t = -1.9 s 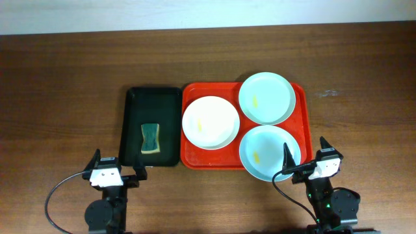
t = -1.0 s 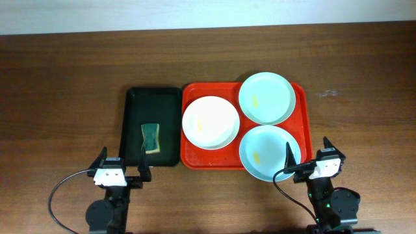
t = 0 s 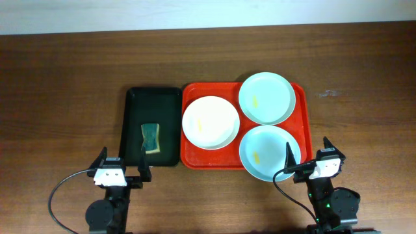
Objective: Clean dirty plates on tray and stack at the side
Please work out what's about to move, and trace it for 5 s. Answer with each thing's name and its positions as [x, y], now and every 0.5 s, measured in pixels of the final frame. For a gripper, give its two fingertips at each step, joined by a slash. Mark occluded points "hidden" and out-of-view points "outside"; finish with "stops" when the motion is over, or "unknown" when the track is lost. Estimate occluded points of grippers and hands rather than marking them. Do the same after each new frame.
robot's left gripper: [106, 148]/[141, 148] [106, 148]/[141, 148] [107, 148]/[142, 148] [111, 147]/[146, 149] [107, 147]/[144, 149] [70, 146]/[122, 151] [76, 86]/[126, 95] [114, 73]/[150, 76] [144, 97]/[144, 97] [150, 119]/[150, 119] [151, 123]/[151, 123]
robot's right gripper: [288, 143]/[322, 138] [288, 143]/[322, 138] [288, 143]/[322, 138] [286, 145]/[319, 140] [284, 143]/[317, 135] [315, 147]/[362, 134] [320, 106]/[368, 94] [294, 85]/[332, 82] [287, 97]/[293, 97] [255, 112]/[268, 110] [233, 124]/[245, 120]

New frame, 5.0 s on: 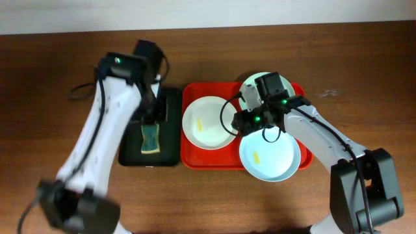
robot's left gripper: [151, 123]/[151, 123] [131, 133]/[158, 131] [142, 135]/[152, 134] [132, 133]/[137, 132] [132, 133]/[138, 132] [132, 133]/[138, 131] [131, 133]/[139, 131] [140, 134]/[154, 132] [144, 130]/[151, 128] [144, 132]/[152, 131] [144, 137]/[153, 136]
robot's right gripper: [233, 124]/[245, 120] [231, 117]/[246, 115] [250, 119]/[253, 120] [239, 123]/[244, 124] stops

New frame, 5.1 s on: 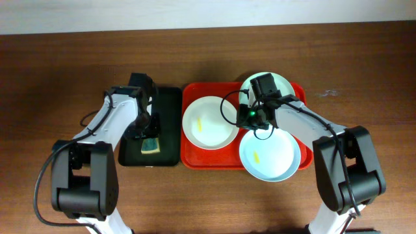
green and yellow sponge: [150, 138] [150, 138] [151, 140] [144, 126] [143, 127] [155, 107] [161, 114] [173, 109] [191, 108] [192, 112] [192, 112]
robot's left gripper: [144, 137]/[153, 135] [145, 139]/[153, 138] [149, 141]/[149, 141] [142, 123]/[142, 123] [141, 123]/[141, 123] [155, 106]/[155, 106] [161, 113]/[161, 113] [173, 108]/[173, 108] [193, 107]/[193, 107] stops

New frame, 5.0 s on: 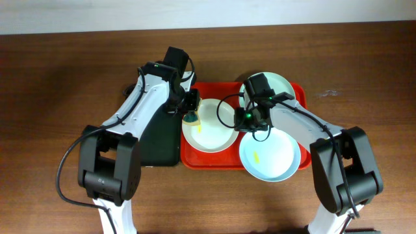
green and yellow sponge: [192, 112] [197, 110] [196, 118] [198, 121] [199, 121] [202, 123] [205, 127] [196, 122] [196, 121] [198, 123] [200, 125]
robot's left gripper: [193, 110]/[193, 110] [198, 109]/[198, 109] [198, 117]/[198, 117] [201, 121]/[201, 121] [203, 115]/[203, 115] [202, 128]/[202, 128] [208, 129]/[208, 129] [194, 118]/[194, 118] [196, 123]/[196, 123] [215, 127]/[215, 127] [206, 122]/[206, 122]

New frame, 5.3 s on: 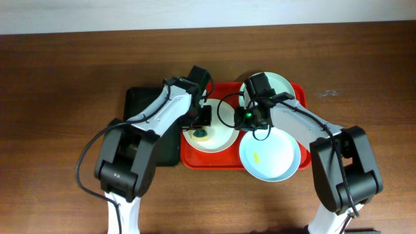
green and yellow sponge: [201, 127] [198, 123] [202, 122] [198, 118] [200, 116] [222, 120] [216, 125] [209, 130] [205, 131] [200, 133] [198, 124]
robot's left gripper: [201, 127]/[201, 127] [195, 124]/[195, 124] [206, 122]/[206, 122] [200, 117]/[200, 117] [203, 116]/[203, 116] [223, 120]/[223, 120] [195, 119]/[195, 119] [202, 127]/[202, 127] [212, 131]/[212, 131] [198, 136]/[198, 136] [219, 127]/[219, 127]

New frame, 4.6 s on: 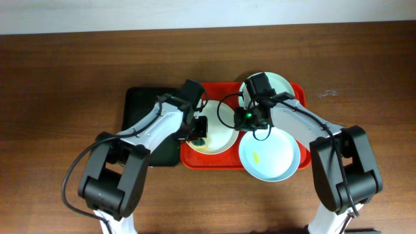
green and yellow sponge: [199, 134] [198, 121] [197, 119] [212, 124] [206, 127] [180, 130] [153, 133] [148, 137] [145, 139] stops
robot's left gripper: [201, 135]/[201, 135] [213, 128]/[213, 128] [197, 114]/[197, 114] [218, 120]/[218, 120] [205, 121]/[205, 121] [165, 118]/[165, 118] [153, 133]/[153, 133] [145, 138]/[145, 138] [135, 134]/[149, 131] [98, 127]/[127, 112] [85, 132]/[113, 113]

